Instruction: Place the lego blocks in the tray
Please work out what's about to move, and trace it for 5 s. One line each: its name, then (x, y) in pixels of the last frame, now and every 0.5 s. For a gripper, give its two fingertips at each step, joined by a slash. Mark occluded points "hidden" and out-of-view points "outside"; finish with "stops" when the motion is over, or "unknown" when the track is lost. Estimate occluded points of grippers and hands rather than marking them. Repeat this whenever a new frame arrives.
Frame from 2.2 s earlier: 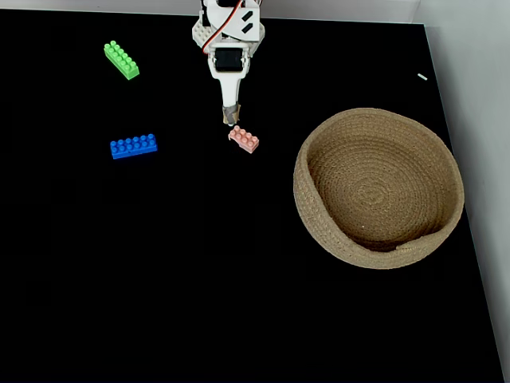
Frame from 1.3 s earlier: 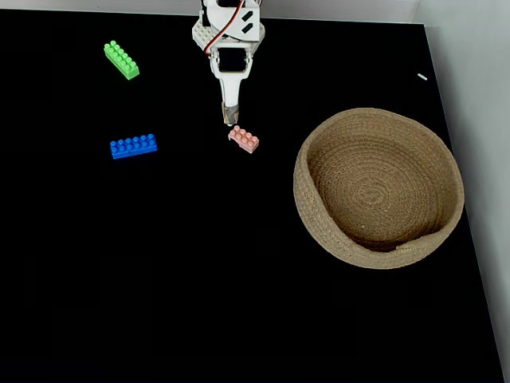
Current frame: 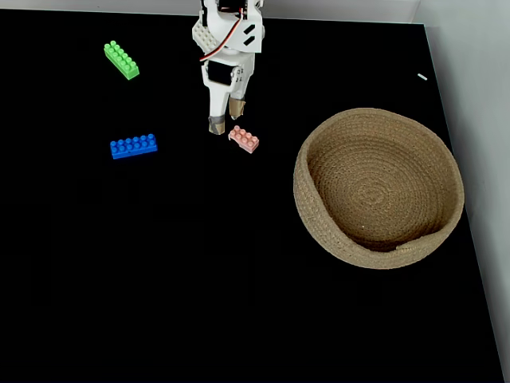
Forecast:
pink lego block: (244, 139) (245, 141) (242, 141) (254, 137) (318, 123) (352, 138) (348, 159) (345, 180) (344, 184) stops
white robot gripper: (217, 133)/(235, 118) (223, 148)/(244, 129) (225, 147)/(242, 131) (241, 139)/(251, 128) (307, 129)/(312, 116) (328, 144)/(329, 129) (257, 144)/(258, 133) (186, 144)/(186, 136) (145, 154)/(146, 136) (120, 162)/(122, 136) (134, 152)/(134, 136)

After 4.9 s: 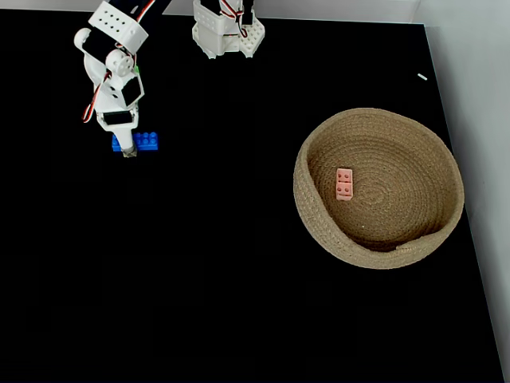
blue lego block: (135, 142) (159, 120) (274, 122) (303, 134) (311, 148) (318, 163) stops
green lego block: (121, 60) hidden (121, 60) (121, 60) (121, 60) (121, 60) (121, 60) (121, 60) (121, 60) (119, 62) (110, 70)
white robot gripper: (130, 156)/(130, 140) (152, 135)/(151, 120) (267, 134)/(268, 118) (227, 125)/(247, 111) (148, 115)/(191, 103) (69, 105)/(135, 95) (81, 91)/(148, 82) (90, 74)/(155, 70) (80, 60)/(145, 67) (75, 76)/(141, 74) (86, 87)/(131, 83)

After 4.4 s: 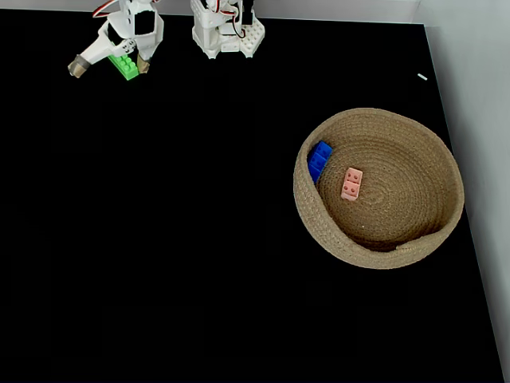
green lego block: (121, 61) (112, 68) (103, 76) (164, 94) (276, 115) (348, 129) (348, 144) stops
white robot gripper: (73, 74)/(143, 73) (84, 85)/(133, 82) (95, 95)/(124, 91) (174, 110)/(190, 102) (299, 124)/(305, 111) (365, 126)/(365, 112) (338, 120)/(344, 110) (275, 110)/(281, 106) (232, 109)/(237, 106) (222, 117)/(229, 114) (214, 125)/(230, 121)

